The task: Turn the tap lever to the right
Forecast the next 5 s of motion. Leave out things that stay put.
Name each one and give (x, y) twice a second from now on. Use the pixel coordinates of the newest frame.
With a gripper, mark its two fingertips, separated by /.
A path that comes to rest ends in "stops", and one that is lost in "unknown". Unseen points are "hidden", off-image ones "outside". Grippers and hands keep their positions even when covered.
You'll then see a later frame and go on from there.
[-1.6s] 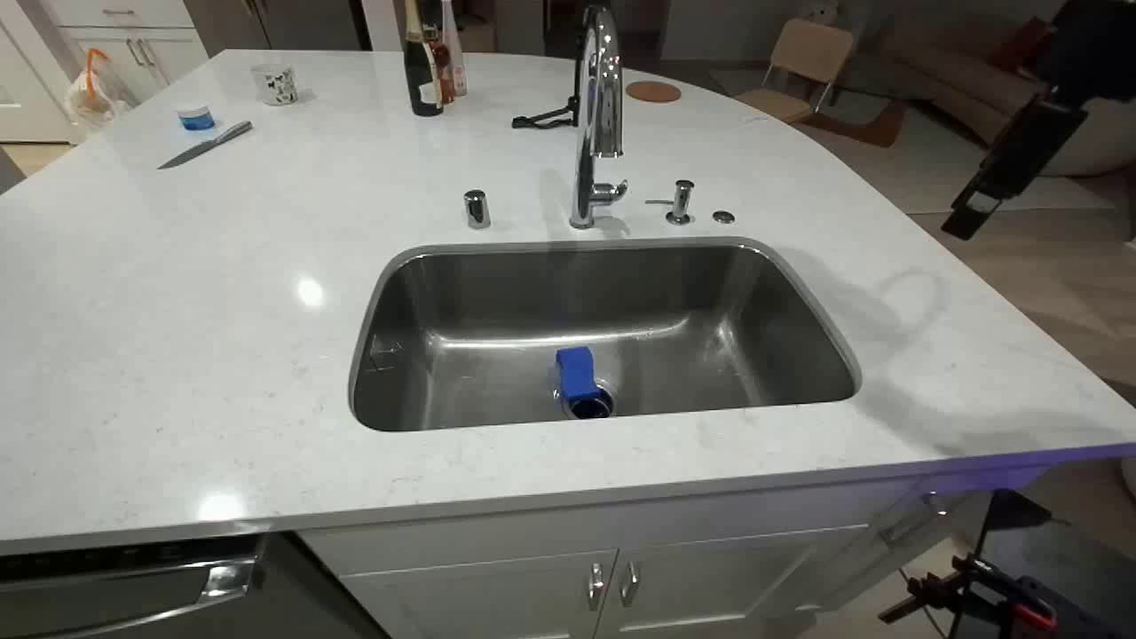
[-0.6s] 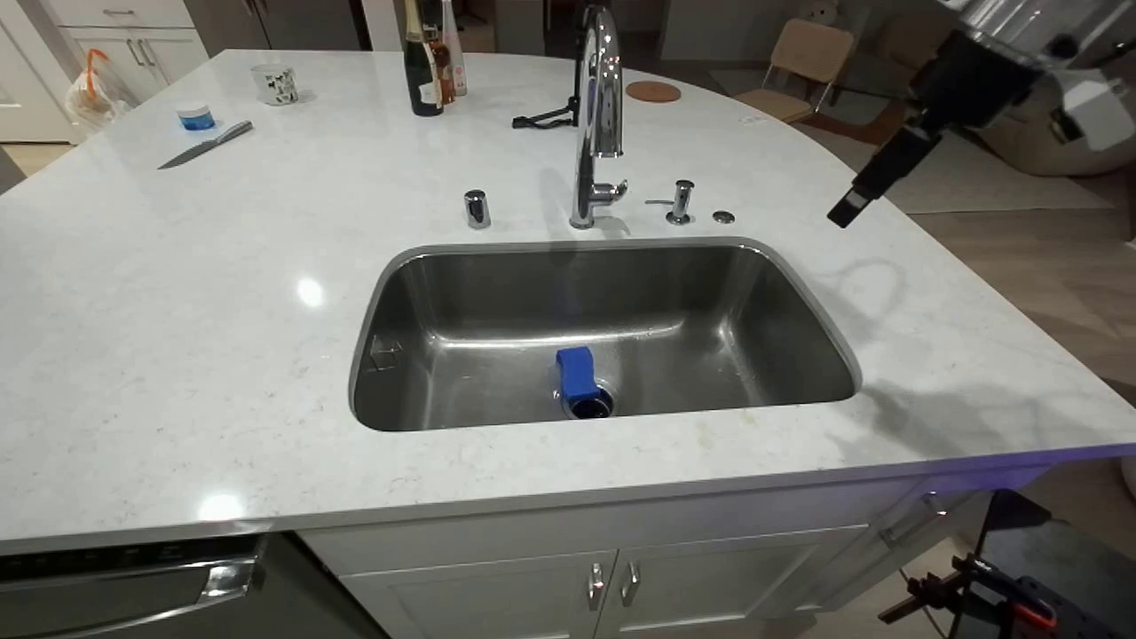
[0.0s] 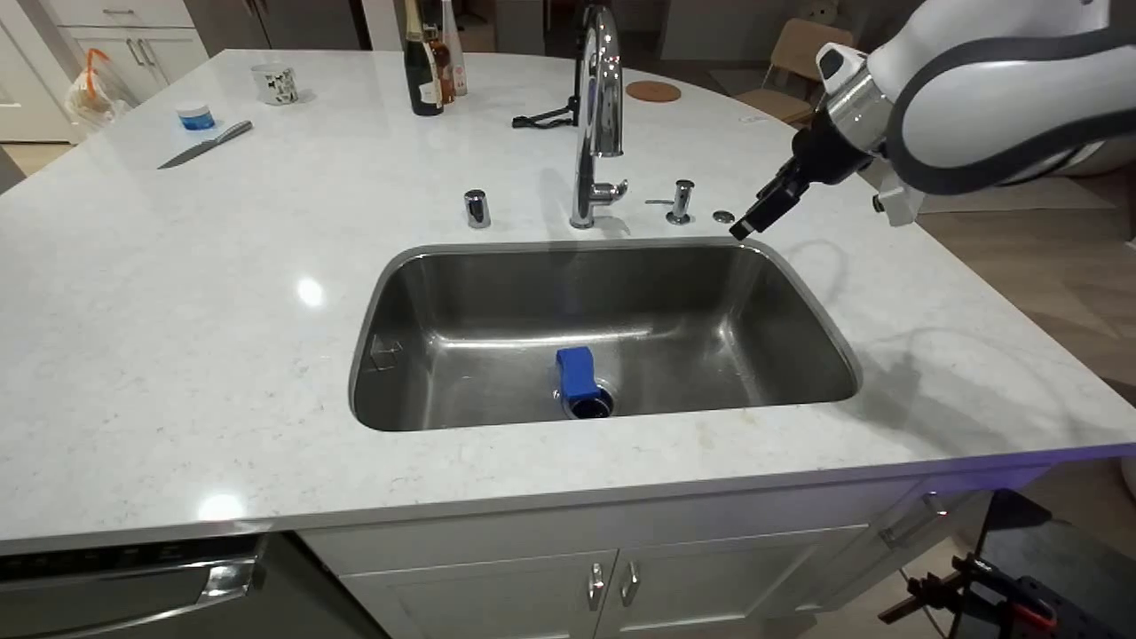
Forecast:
gripper: (762, 199)/(738, 233) (738, 167)/(712, 202) (735, 164)/(709, 199) (687, 144)/(664, 185) (652, 135)/(642, 183) (637, 146)/(634, 193) (618, 158)/(618, 204) (614, 161)/(615, 206) (607, 171)/(607, 195) (609, 174)/(609, 175) (611, 162)/(612, 181)

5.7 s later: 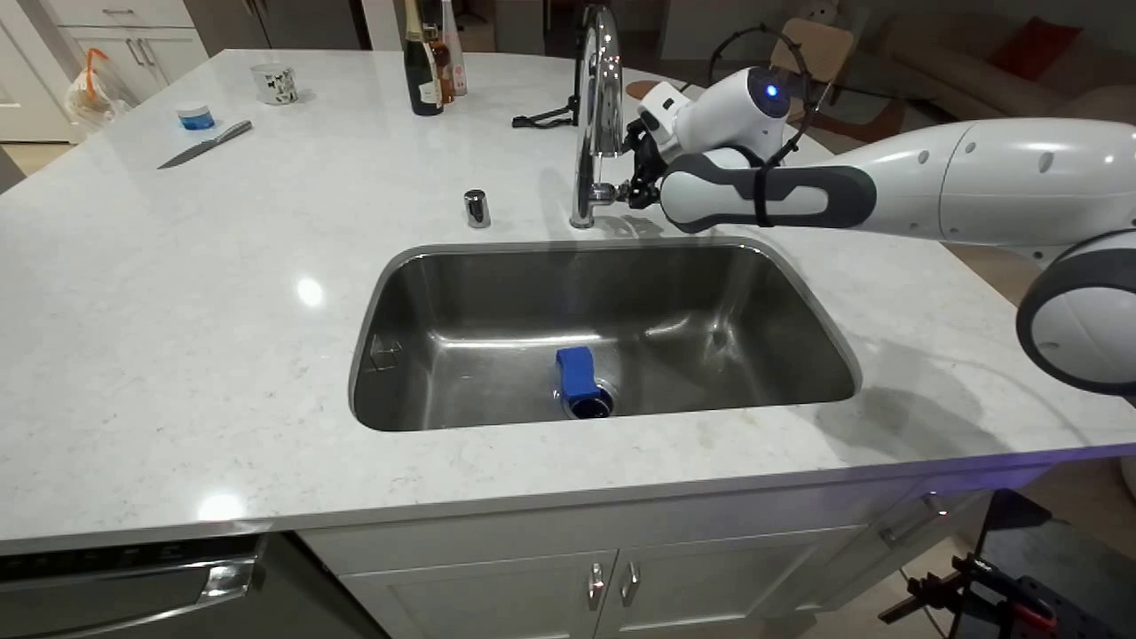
gripper: (620, 152)/(622, 197) (624, 167)/(626, 200) (623, 184)/(624, 197) (621, 178)/(623, 202) (619, 159)/(622, 203) (603, 168)/(605, 202) (607, 179)/(608, 187) (610, 182)/(610, 182) (616, 181)/(616, 181) (624, 178)/(624, 179) (638, 175)/(638, 175)

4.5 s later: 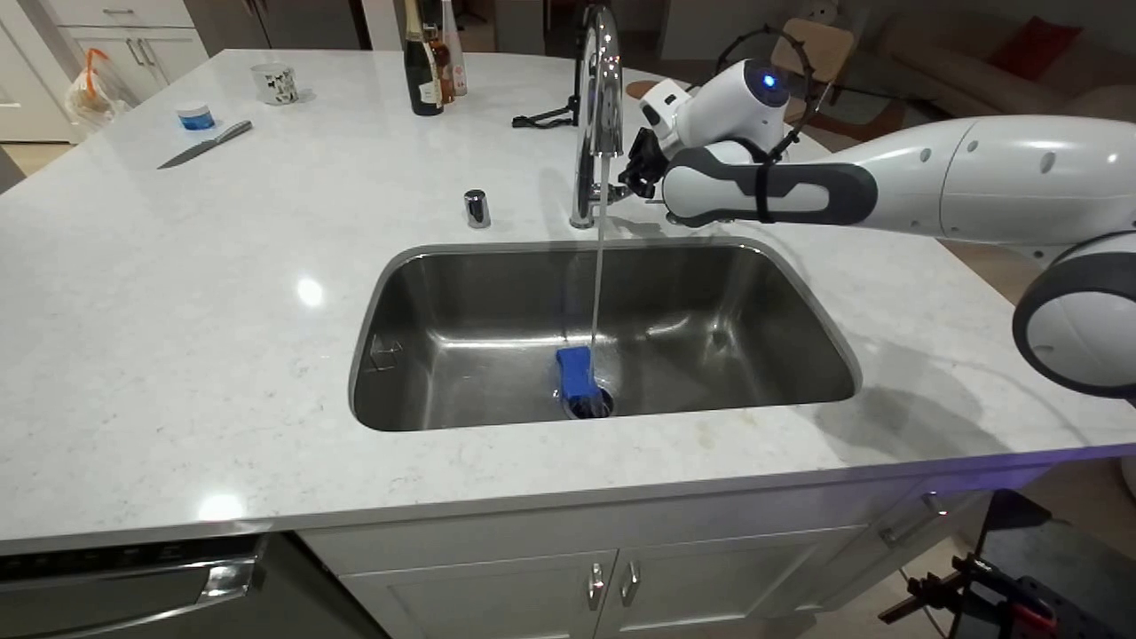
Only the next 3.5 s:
gripper: (623, 179)/(623, 179) (638, 175)/(638, 175) (644, 171)/(644, 172) (658, 119)/(658, 120) (676, 85)/(675, 85) (689, 67)/(689, 67) (705, 51)/(697, 60) (709, 53)/(697, 66)

